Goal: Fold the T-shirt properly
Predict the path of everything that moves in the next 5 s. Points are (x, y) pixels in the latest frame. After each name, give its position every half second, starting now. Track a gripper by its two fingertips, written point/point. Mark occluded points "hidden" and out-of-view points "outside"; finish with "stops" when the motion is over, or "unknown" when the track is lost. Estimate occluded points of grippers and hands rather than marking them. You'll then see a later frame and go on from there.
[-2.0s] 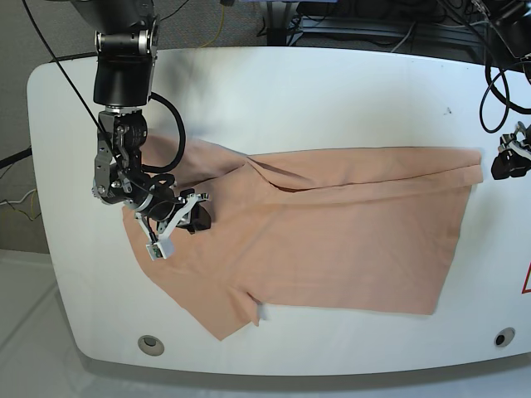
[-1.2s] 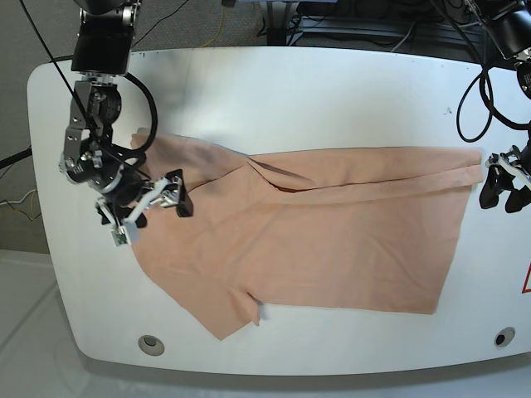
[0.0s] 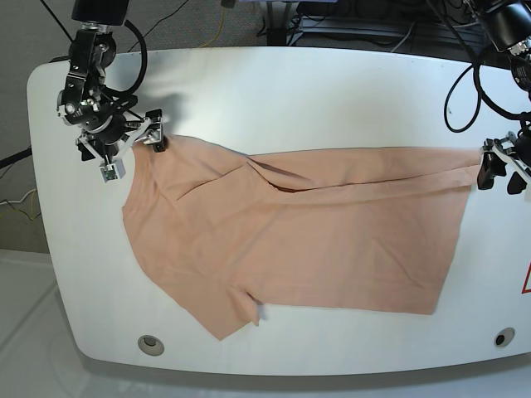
peach T-shirt: (290, 230) (290, 230) (289, 228) (289, 228) (289, 228) (289, 228) (289, 228) (289, 228) (289, 228) (295, 227) (299, 223)
robot's left gripper: (508, 194)/(483, 189) (517, 190)/(492, 186) (516, 190)/(491, 187) (515, 183)/(489, 179) (522, 176)/(492, 175) (503, 155)/(479, 160) (489, 165)/(464, 169) (475, 164)/(450, 168) (464, 162)/(457, 163) (467, 163)/(466, 163) (468, 153)/(466, 153)
robot's right gripper: (161, 151)/(120, 159) (165, 151)/(136, 158) (152, 155)/(150, 156) (152, 155)/(150, 156) (152, 155)/(150, 156) (151, 155)/(149, 155) (151, 155)/(149, 155) (151, 155)/(149, 155) (151, 155)/(149, 155) (160, 155)/(158, 155) (162, 152)/(160, 153)

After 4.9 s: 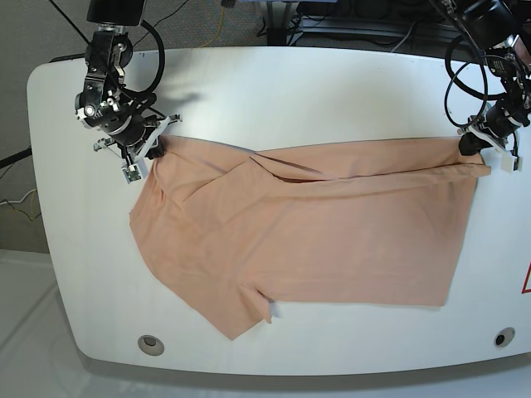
peach T-shirt: (299, 225) (302, 218) (299, 210) (293, 201) (295, 191) (297, 181) (289, 175) (285, 175) stops
robot's left gripper: (467, 154)/(466, 154) (465, 141)/(463, 141) (459, 127)/(457, 127) (459, 124)/(457, 124) (458, 108)/(456, 108) (459, 93)/(457, 93) (463, 105)/(461, 105) (464, 119)/(462, 119) (463, 111)/(461, 110) (463, 104)/(461, 104) (470, 108)/(456, 105)
robot's right gripper: (161, 153)/(159, 153) (162, 147)/(159, 147) (158, 138)/(156, 139) (137, 129)/(135, 129) (136, 119)/(134, 120) (135, 109)/(133, 109) (124, 98)/(122, 99) (125, 95)/(123, 95) stops

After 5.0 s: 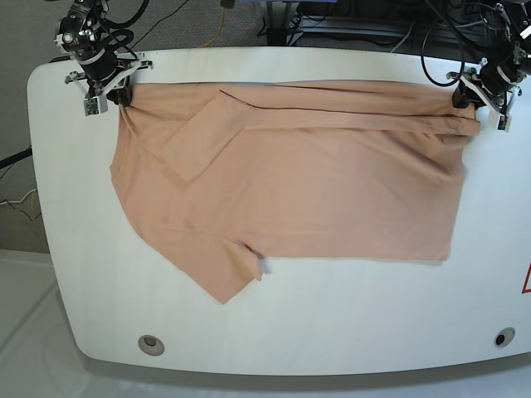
peach T-shirt: (285, 173) (284, 174) (278, 171) (273, 168) (269, 165) stops
robot's left gripper: (468, 107)/(457, 105) (484, 112)/(458, 110) (485, 113)/(459, 111) (494, 120)/(468, 118) (499, 129)/(473, 128) (502, 136)/(475, 134) (505, 151)/(478, 150) (513, 185)/(485, 183) (516, 191)/(487, 187) stops
robot's right gripper: (128, 92)/(126, 92) (132, 96)/(120, 97) (137, 100)/(113, 103) (122, 89)/(97, 92) (110, 96)/(85, 100) (118, 110)/(93, 115) (113, 139)/(88, 143) (109, 180)/(85, 182) (112, 202)/(89, 203) (124, 217)/(102, 218) (136, 226)/(115, 226)

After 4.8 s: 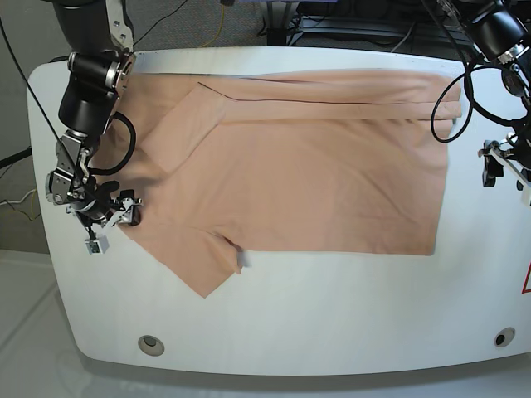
robot's left gripper: (517, 189)/(488, 186) (517, 189)/(488, 185) (517, 189)/(488, 185) (517, 189)/(488, 185) (518, 192)/(489, 189) (516, 218)/(487, 216) (492, 219)/(466, 221) (457, 218)/(433, 219) (447, 219)/(423, 221) (453, 222)/(428, 224) (439, 228)/(416, 232)
robot's right gripper: (136, 221)/(115, 222) (137, 225)/(117, 225) (143, 222)/(122, 222) (142, 222)/(137, 222) (146, 222)/(145, 222) stops

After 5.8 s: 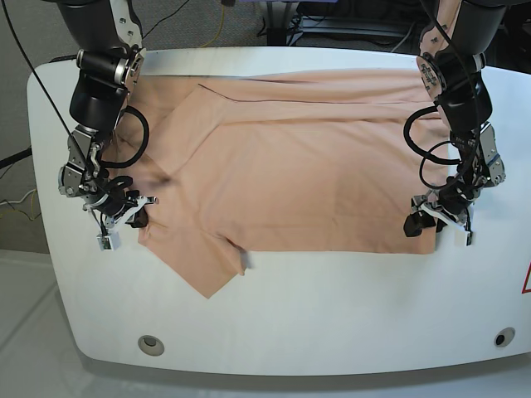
robot's left gripper: (427, 228)/(412, 231) (418, 226)/(417, 226) (422, 223)/(421, 223) (419, 223)/(418, 223) (420, 224)/(418, 224) (415, 233)/(414, 233) (414, 224)/(413, 224) (428, 223)/(426, 223) (427, 223)/(426, 223) (414, 213)/(413, 212) (414, 210)/(412, 209)
robot's right gripper: (143, 220)/(142, 220) (143, 220)/(143, 220) (143, 220)/(143, 220) (139, 215)/(139, 215) (144, 211)/(144, 211) (149, 211)/(149, 211) (147, 213)/(147, 213) (151, 208)/(150, 208) (156, 208)/(155, 208) (161, 205)/(161, 205) (162, 209)/(161, 209)

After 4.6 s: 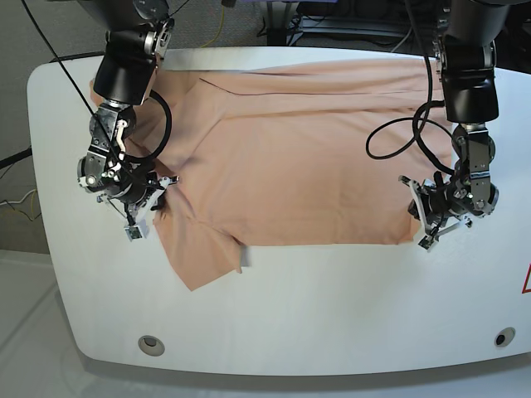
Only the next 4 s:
robot's left gripper: (412, 212)/(411, 212) (413, 210)/(412, 209) (425, 215)/(424, 214) (440, 212)/(438, 211) (452, 212)/(451, 211) (457, 227)/(436, 211) (447, 227)/(422, 219) (445, 214)/(421, 214) (430, 220)/(406, 220)
robot's right gripper: (162, 204)/(162, 204) (159, 208)/(158, 208) (151, 203)/(150, 203) (146, 192)/(145, 192) (138, 193)/(138, 193) stops

